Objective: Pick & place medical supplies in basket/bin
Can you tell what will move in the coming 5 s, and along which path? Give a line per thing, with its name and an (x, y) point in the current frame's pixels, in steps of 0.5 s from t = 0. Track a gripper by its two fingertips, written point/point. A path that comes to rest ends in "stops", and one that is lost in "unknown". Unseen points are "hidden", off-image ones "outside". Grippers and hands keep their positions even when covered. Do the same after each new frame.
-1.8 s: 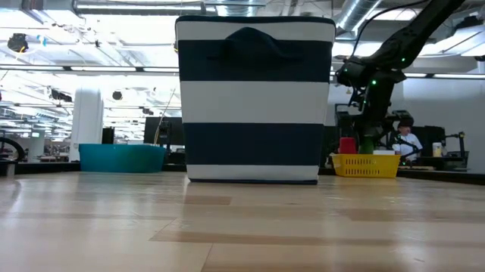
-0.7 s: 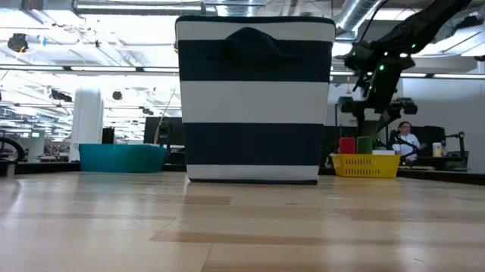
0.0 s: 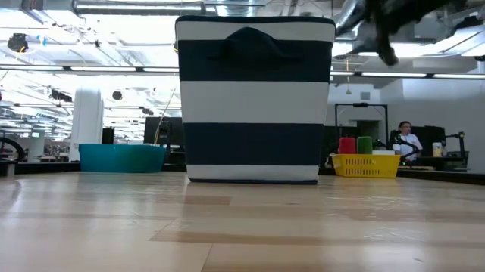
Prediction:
purple rolled towel: hidden hidden hidden hidden hidden hidden hidden hidden (83, 129) (157, 86) (239, 26)
robot's left gripper: outside outside outside outside outside outside outside outside (53, 156)/outside (123, 119)/(92, 114) (206, 37)/(201, 29)
robot's right gripper: (329, 59)/(337, 75) outside/(329, 9) outside outside outside outside outside outside outside outside outside

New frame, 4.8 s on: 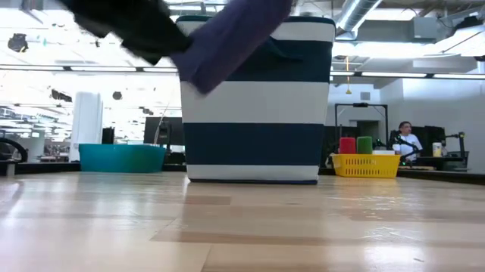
purple rolled towel: (239, 32) (241, 17) (242, 3) (246, 2) hidden hidden hidden hidden hidden hidden hidden
robot's left gripper: (188, 62)/(182, 56) (211, 17)/(207, 9) outside outside outside outside outside outside outside outside outside

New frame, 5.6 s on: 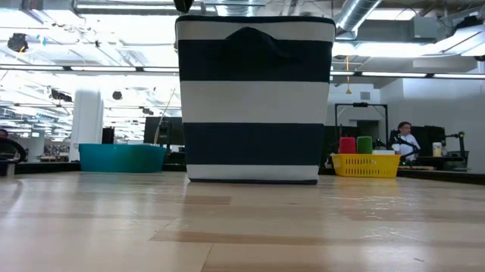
purple rolled towel: hidden hidden hidden hidden hidden hidden hidden (386, 6) (369, 26) (379, 83) (380, 107)
robot's left gripper: outside outside outside outside outside outside outside (165, 5)/outside (139, 52)/(131, 31) (128, 43)/(118, 21) (146, 41)/(140, 23)
robot's right gripper: outside outside outside outside outside outside outside outside (368, 16)/(368, 18) (369, 76)/(371, 76) (378, 104)/(379, 104)

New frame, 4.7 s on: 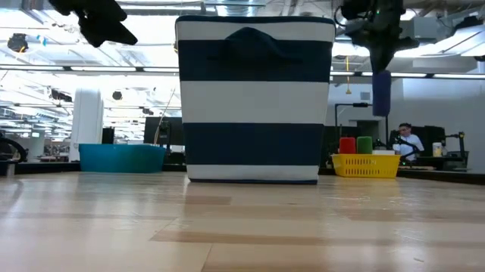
purple rolled towel: (381, 92) (380, 117) (378, 125) (380, 134) (378, 139) (379, 147) (379, 153) stops
robot's left gripper: (135, 42)/(126, 22) (150, 40)/(145, 22) (152, 40)/(148, 22) (155, 34)/(152, 15) (154, 33)/(150, 12) (154, 33)/(150, 12) (155, 30)/(151, 7) stops
robot's right gripper: (374, 84)/(376, 85) (372, 110)/(374, 110) (371, 117)/(372, 117) (371, 124)/(373, 124) (368, 129)/(370, 129) (370, 138)/(372, 138) (370, 143)/(372, 143) (368, 143)/(371, 143) (366, 143)/(373, 144) stops

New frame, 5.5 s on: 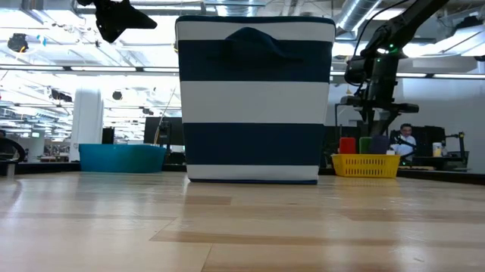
robot's left gripper: (156, 27)/(151, 2) (156, 26)/(152, 1) (157, 25)/(152, 0) (157, 25)/(152, 0) (159, 18)/outside outside (142, 44)/(140, 33) (130, 58)/(124, 48) (128, 62)/(120, 54) (125, 75)/(118, 68) (130, 79)/(124, 73)
robot's right gripper: (366, 145)/(375, 146) (367, 146)/(376, 146) (367, 145)/(376, 146) (362, 138)/(371, 139) (338, 111)/(345, 115) outside/(336, 8) outside outside outside outside outside

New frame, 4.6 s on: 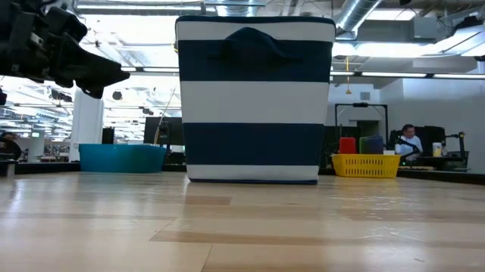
robot's right gripper: outside outside outside/(378, 6) outside (404, 10)/(392, 22) (387, 71)/(378, 78) (384, 81)/(376, 88) stops

